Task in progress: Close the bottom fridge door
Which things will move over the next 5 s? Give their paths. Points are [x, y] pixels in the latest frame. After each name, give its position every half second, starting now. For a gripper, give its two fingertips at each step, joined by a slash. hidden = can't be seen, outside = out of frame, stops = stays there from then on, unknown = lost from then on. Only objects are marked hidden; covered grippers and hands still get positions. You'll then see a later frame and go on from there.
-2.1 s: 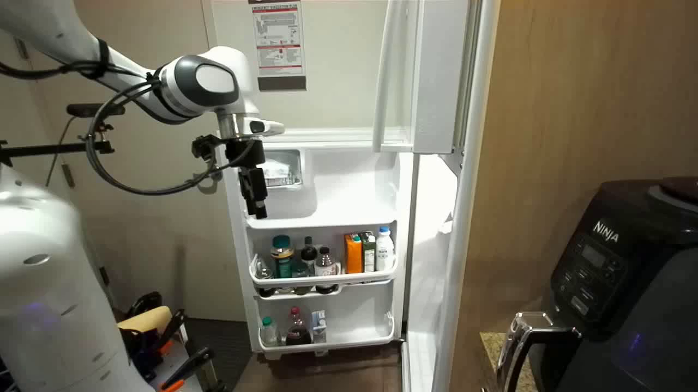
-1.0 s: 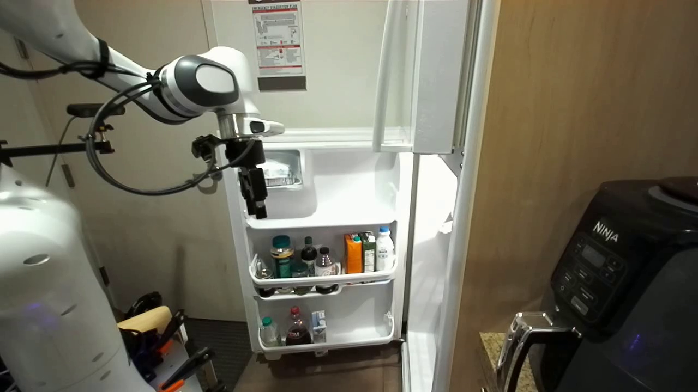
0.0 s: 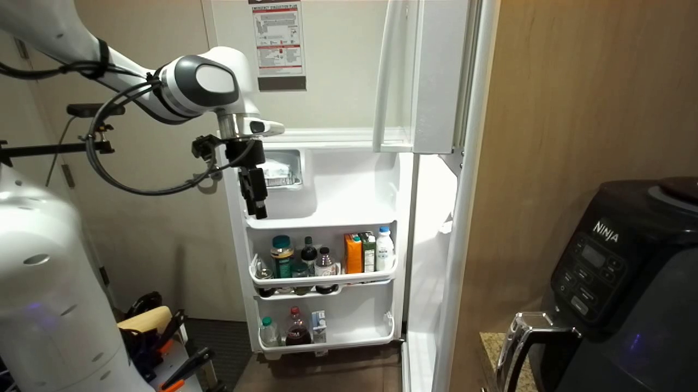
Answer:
gripper: [262, 218]/[255, 215] [262, 218]/[255, 215] [260, 207]/[251, 205] [255, 176]/[242, 177] [258, 163]/[242, 165] [263, 153]/[244, 156] [243, 146]/[223, 149] [220, 139]/[197, 143] [206, 139]/[183, 144] stops

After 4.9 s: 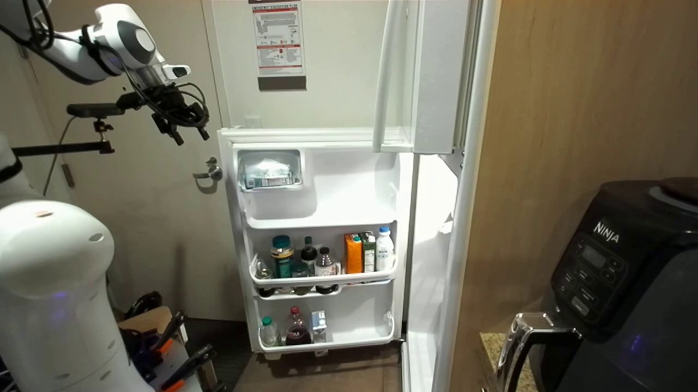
gripper: [206, 139]/[183, 144] [207, 138]/[184, 143] [216, 128]/[193, 133] [225, 120]/[203, 125] [227, 118]/[205, 123] [225, 116]/[203, 121] [223, 116]/[201, 121] [225, 115]/[204, 120] [230, 117]/[210, 123] [235, 116]/[215, 122] [232, 121]/[213, 127]

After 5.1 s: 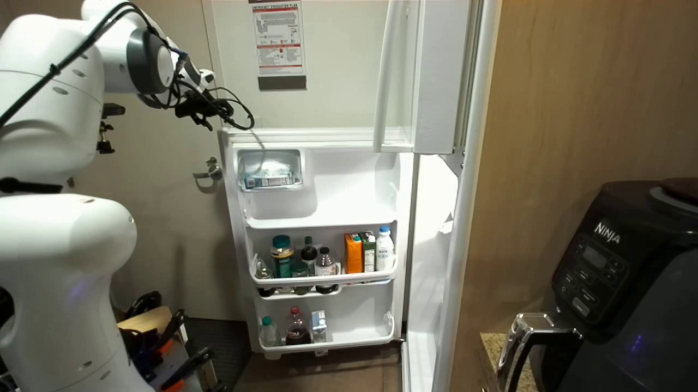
white bottom fridge door: [320, 240] [320, 240] [320, 240] [319, 242] [316, 246] [315, 250] [314, 255] [315, 260] [318, 266] [323, 273] [334, 281]
gripper: [233, 123]/[213, 129] [235, 126]/[215, 132] [236, 127]/[217, 133] [238, 131]/[218, 135] [237, 126]/[216, 131] [234, 116]/[212, 121] [223, 110]/[200, 115] [215, 113]/[191, 117] [215, 125]/[191, 129] [219, 136]/[196, 140] [231, 152]/[211, 155]

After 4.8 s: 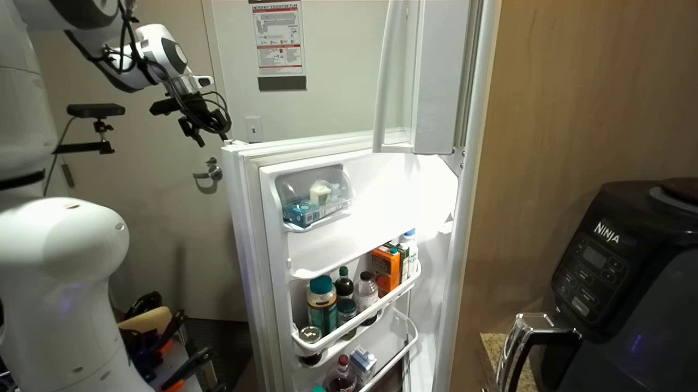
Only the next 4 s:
white bottom fridge door: [328, 278] [343, 287] [366, 294] [403, 292] [416, 292] stops
gripper: [226, 142]/[205, 146] [234, 168]/[216, 170] [250, 191]/[236, 191] [269, 207]/[258, 205] [286, 212]/[278, 208] [297, 214]/[290, 209] stops

